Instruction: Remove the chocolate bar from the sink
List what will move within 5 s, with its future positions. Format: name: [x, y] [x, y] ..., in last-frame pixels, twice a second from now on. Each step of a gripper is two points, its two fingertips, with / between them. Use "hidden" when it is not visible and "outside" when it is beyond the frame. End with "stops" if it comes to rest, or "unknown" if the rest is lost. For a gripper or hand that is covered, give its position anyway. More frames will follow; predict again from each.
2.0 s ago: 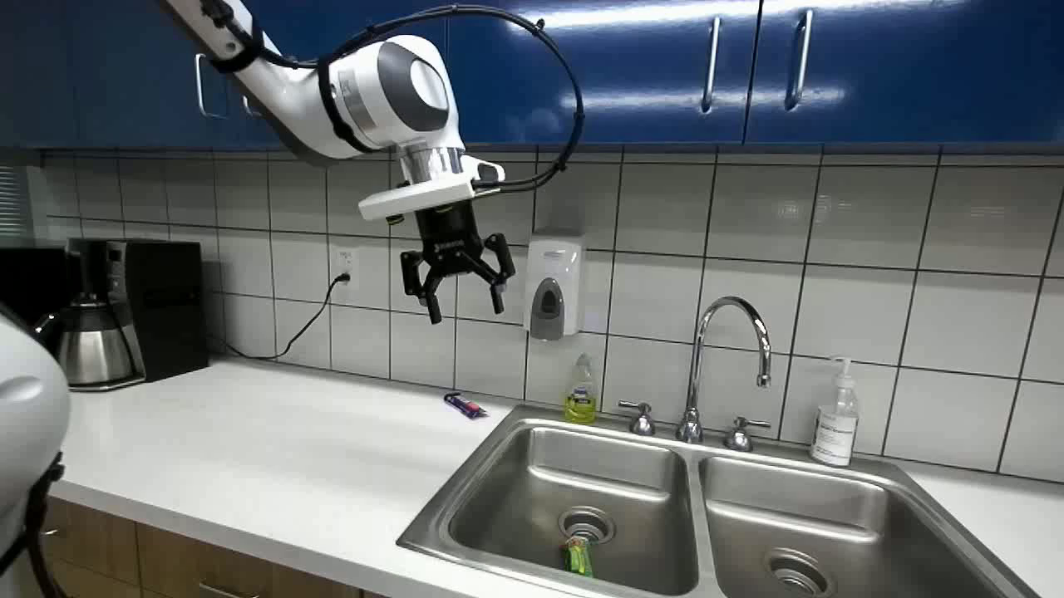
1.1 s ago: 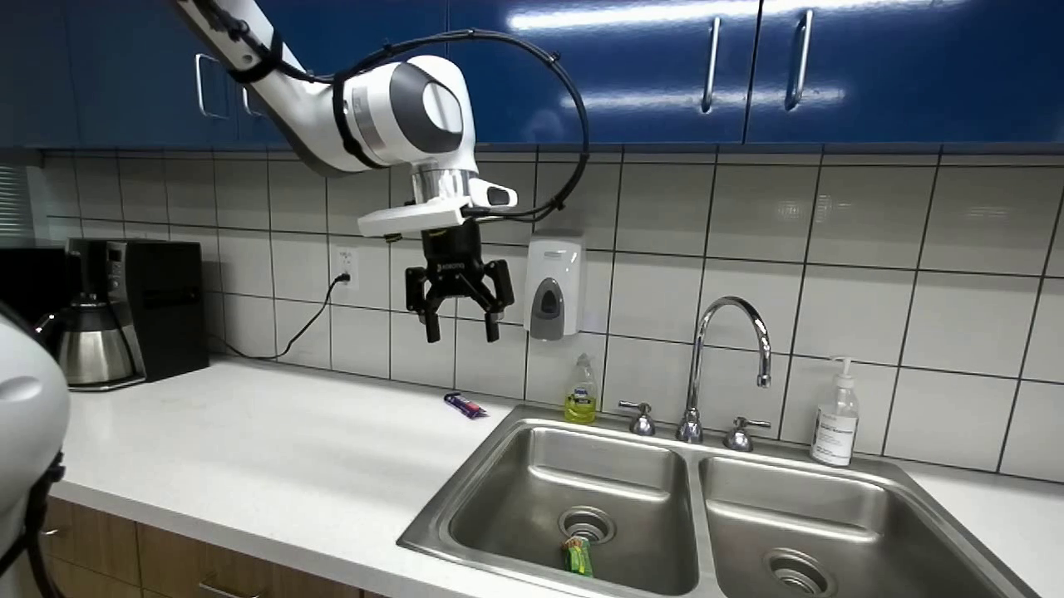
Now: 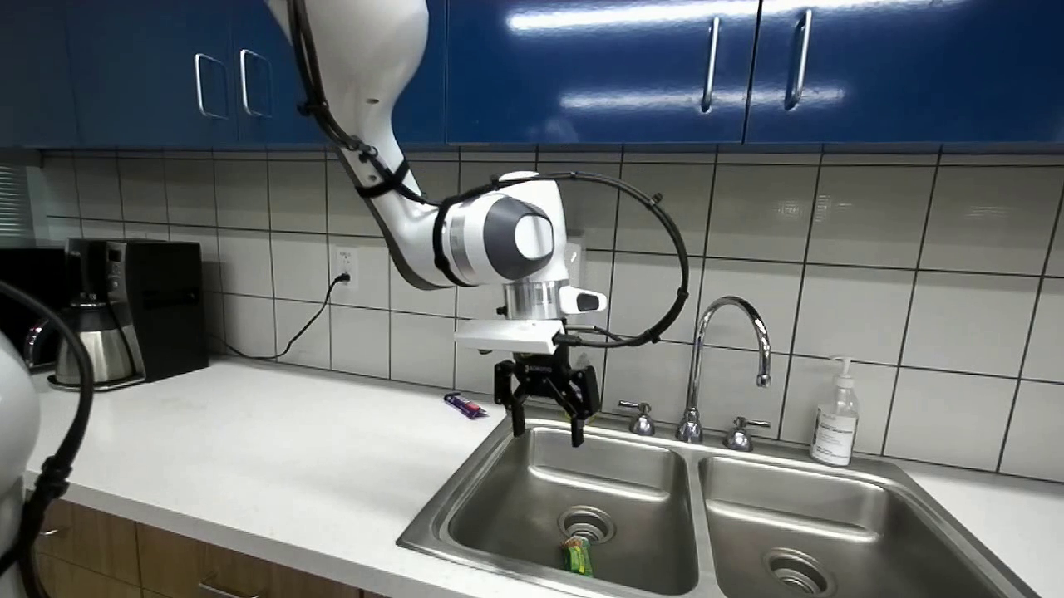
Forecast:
gripper: [578, 443]/[522, 435] [595, 475]/[543, 467] [595, 504]/[545, 497] [595, 540]/[543, 532] [607, 554]/[553, 548] [615, 561]/[561, 558] [613, 564]/[561, 563] [609, 563]/[557, 563] [598, 564]/[547, 566] [601, 570]/[549, 571] [604, 574]/[552, 572]

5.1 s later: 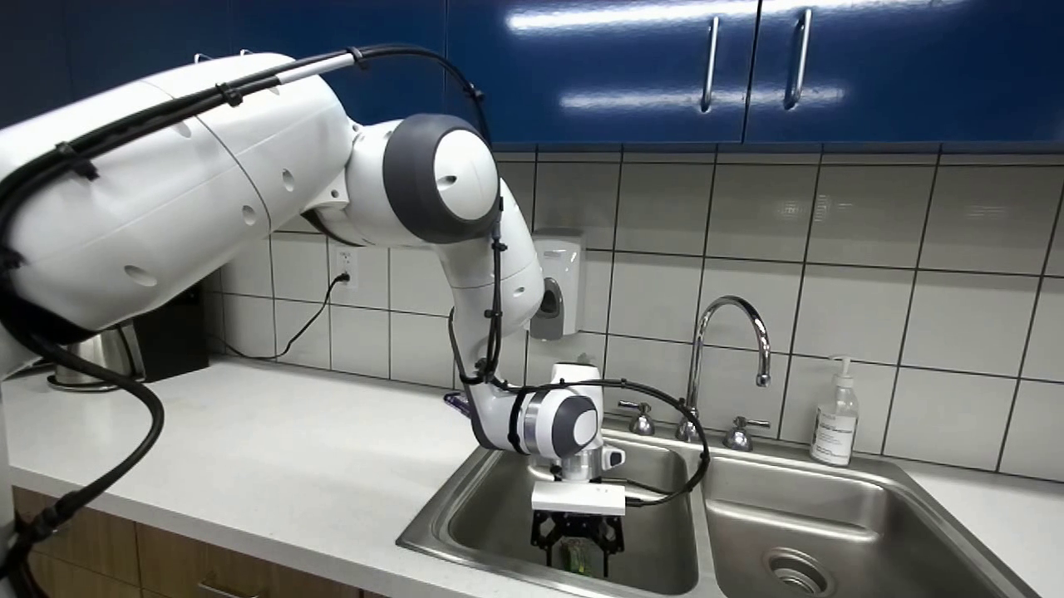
green-wrapped chocolate bar: [578, 558] [578, 558] [578, 553] [578, 547] [564, 527] [537, 493] [504, 463] [435, 463] [389, 469] [366, 475] [366, 475]
gripper: [604, 574]/[552, 572] [602, 570]/[552, 568] [587, 574]/[565, 573] [587, 572]/[566, 571] [592, 520]/[571, 520] [570, 482]/[549, 482] [522, 467]/[500, 468] [452, 464]/[430, 468] [388, 473]/[367, 479] [381, 475]/[354, 484] [393, 459]/[341, 476]

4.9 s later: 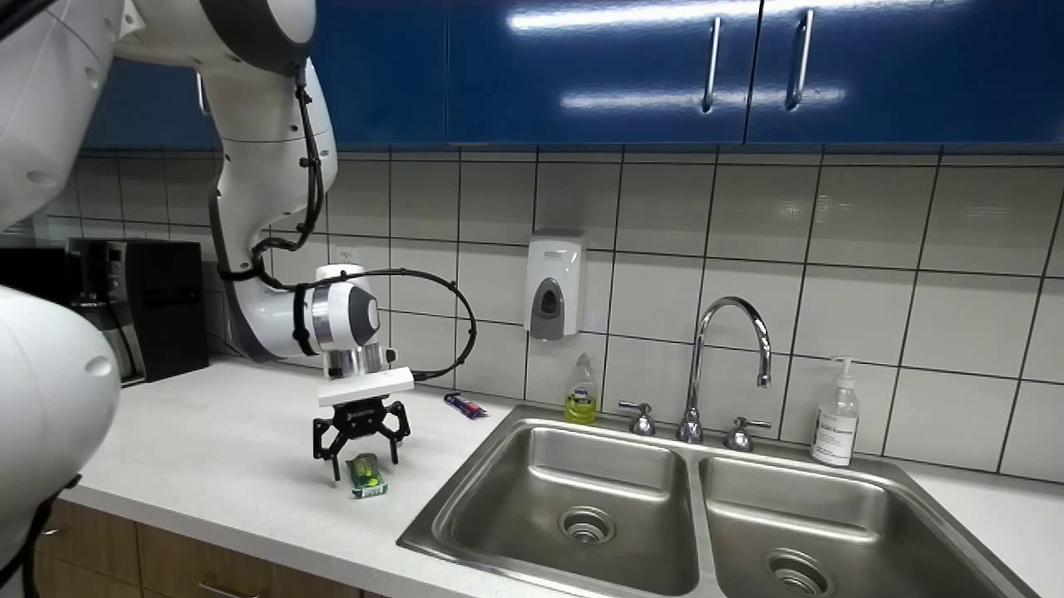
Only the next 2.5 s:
gripper: [393, 462]/[341, 478] [399, 444]/[347, 460] [395, 442]/[342, 449] [384, 442]/[335, 440] [371, 444]/[321, 441] [365, 445]/[312, 442]

